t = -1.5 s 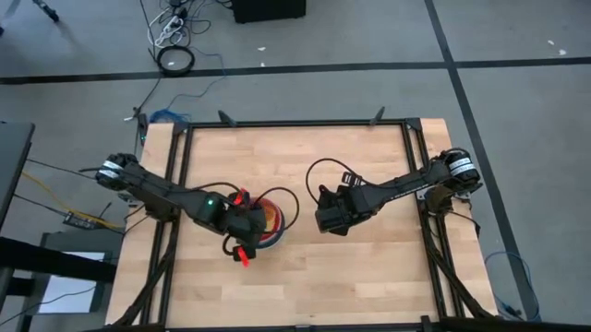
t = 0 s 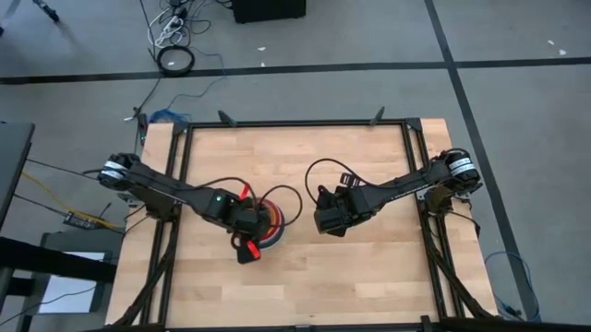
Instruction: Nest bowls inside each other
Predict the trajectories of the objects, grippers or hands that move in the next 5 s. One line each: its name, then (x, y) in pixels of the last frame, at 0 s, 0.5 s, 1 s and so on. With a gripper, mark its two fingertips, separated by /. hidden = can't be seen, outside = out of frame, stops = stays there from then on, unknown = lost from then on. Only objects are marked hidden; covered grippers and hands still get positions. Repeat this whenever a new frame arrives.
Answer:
robot's left gripper: (257, 232)/(258, 241) (258, 221)/(260, 230) (284, 194)/(286, 205) (281, 130)/(281, 142) (248, 160)/(248, 171) (242, 188)/(241, 197) (231, 178)/(230, 188) (214, 172)/(212, 181) (186, 164)/(183, 174) (215, 173)/(213, 183) (232, 187)/(232, 196)
robot's right gripper: (334, 205)/(336, 196) (333, 200)/(335, 192) (304, 207)/(306, 198) (356, 159)/(352, 146) (378, 178)/(374, 167) (369, 199)/(367, 190) (380, 191)/(378, 181) (382, 188)/(379, 179) (410, 175)/(406, 165) (403, 180)/(401, 170) (372, 200)/(369, 191)

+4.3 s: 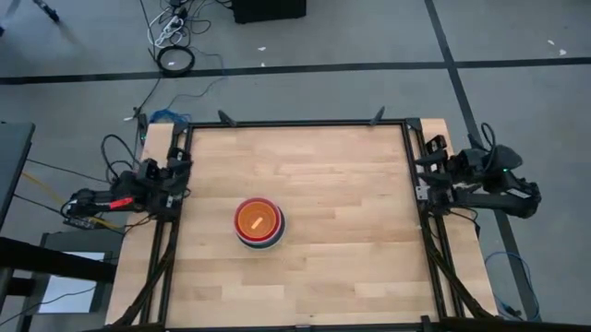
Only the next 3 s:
robot's left gripper: (192, 163)/(189, 172) (227, 181)/(227, 190) (232, 188)/(232, 196) stops
robot's right gripper: (416, 173)/(413, 162) (381, 192)/(378, 183) (370, 198)/(368, 190) stops

